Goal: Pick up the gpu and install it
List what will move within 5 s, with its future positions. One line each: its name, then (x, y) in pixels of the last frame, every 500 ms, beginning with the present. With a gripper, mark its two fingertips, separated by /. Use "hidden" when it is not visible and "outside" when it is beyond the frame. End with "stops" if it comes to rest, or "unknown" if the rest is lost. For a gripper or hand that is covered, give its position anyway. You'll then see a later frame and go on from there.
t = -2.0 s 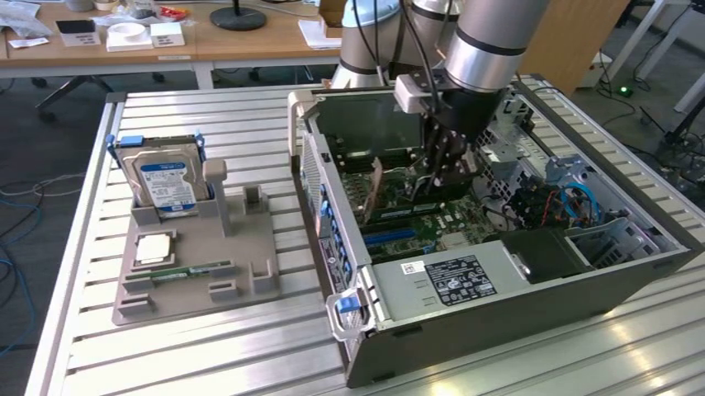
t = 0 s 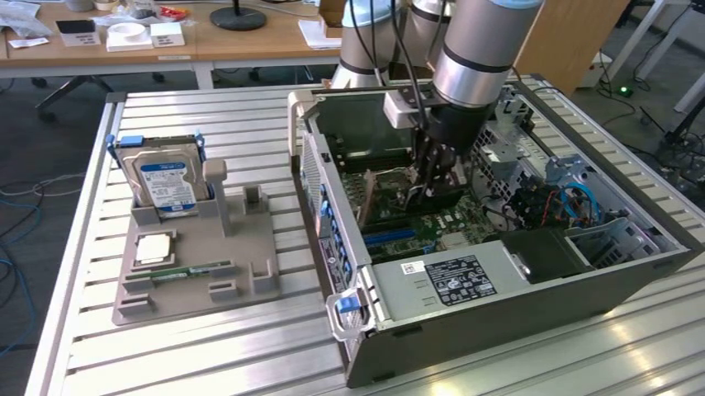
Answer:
graphics card with metal bracket: (411, 201) (411, 203) (410, 205) (407, 208) (405, 210) (403, 211) (401, 213) (400, 215) stops
gripper: (420, 194)/(424, 202) (420, 197)/(424, 205) (418, 201)/(423, 209) (416, 203)/(420, 211) (413, 204)/(417, 212) (411, 206)/(415, 215) (409, 207)/(413, 215) (406, 208)/(410, 217) stops

